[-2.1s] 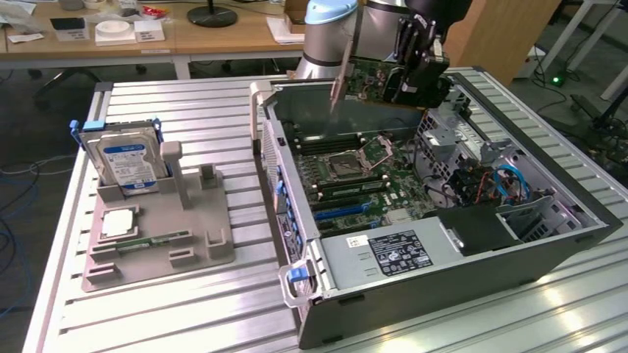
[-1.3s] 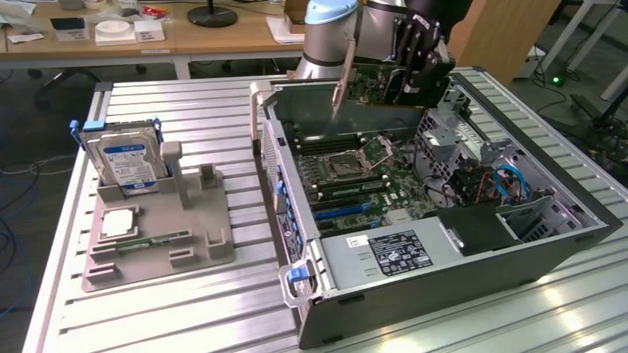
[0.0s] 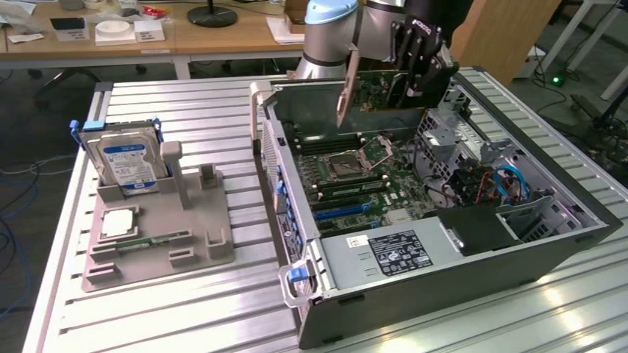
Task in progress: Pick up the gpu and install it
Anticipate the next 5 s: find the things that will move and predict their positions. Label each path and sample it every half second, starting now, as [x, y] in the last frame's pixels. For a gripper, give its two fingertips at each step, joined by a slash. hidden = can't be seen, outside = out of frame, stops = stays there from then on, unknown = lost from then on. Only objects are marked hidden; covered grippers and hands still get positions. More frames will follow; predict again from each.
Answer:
green graphics card with black fan: [394, 89] [393, 91] [392, 92] [391, 93] [391, 96] [389, 99] [385, 103] [382, 107] [381, 113] stops
gripper: [397, 100]/[403, 107] [397, 102]/[402, 109] [396, 103]/[401, 111] [395, 104]/[401, 112] [395, 107]/[400, 114] [392, 111]/[397, 118] [387, 114]/[392, 121] [385, 118]/[390, 125] [384, 122]/[389, 129] stops

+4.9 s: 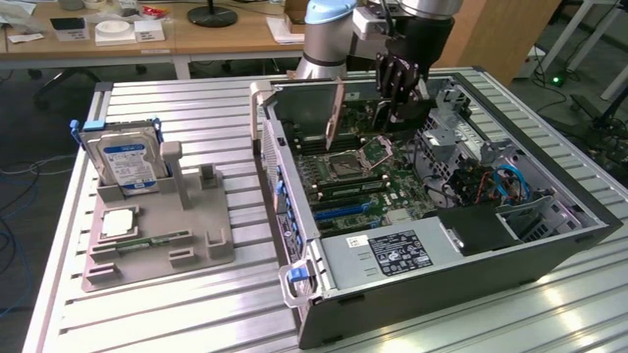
green graphics card with black fan: [380, 117] [377, 119] [375, 122] [374, 127] [372, 131] [370, 135] [367, 138] [365, 142] [367, 145] [365, 146] [361, 146]
gripper: [383, 124]/[388, 131] [384, 125]/[388, 132] [380, 129]/[385, 136] [381, 133]/[385, 140] [375, 138]/[379, 145] [377, 143]/[381, 150] [374, 146]/[378, 154] [371, 149]/[375, 156] [373, 152]/[377, 160] [370, 153]/[374, 161] [367, 153]/[371, 161]

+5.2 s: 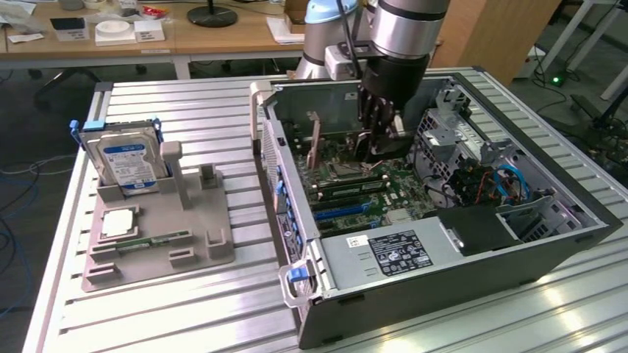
green graphics card with black fan: [360, 147] [358, 149] [357, 151] [356, 154] [356, 156] [357, 159] [357, 162] [356, 164] [356, 166] stops
gripper: [366, 154]/[370, 162] [364, 156]/[368, 164] [363, 159]/[367, 167] [361, 160]/[365, 168] [362, 162]/[366, 170] [363, 165]/[367, 173] [364, 167]/[367, 175] [364, 168]/[368, 177] [362, 172]/[366, 180] [360, 174]/[364, 183] [359, 176]/[363, 184]

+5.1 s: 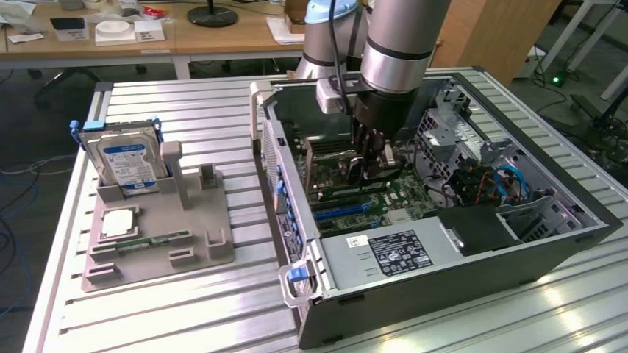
green graphics card with black fan: [354, 170] [353, 173] [352, 176] [351, 178] [350, 179] [350, 180] [349, 181] [349, 183] [348, 185] [347, 189] [345, 192]
gripper: [359, 176]/[363, 185] [359, 178]/[362, 187] [357, 180]/[361, 189] [357, 181]/[361, 189] [357, 181]/[361, 190] [355, 184]/[359, 193] [354, 186]/[358, 194] [354, 188]/[358, 196] [354, 190]/[357, 198] [352, 191]/[355, 200] [351, 195]/[354, 203]

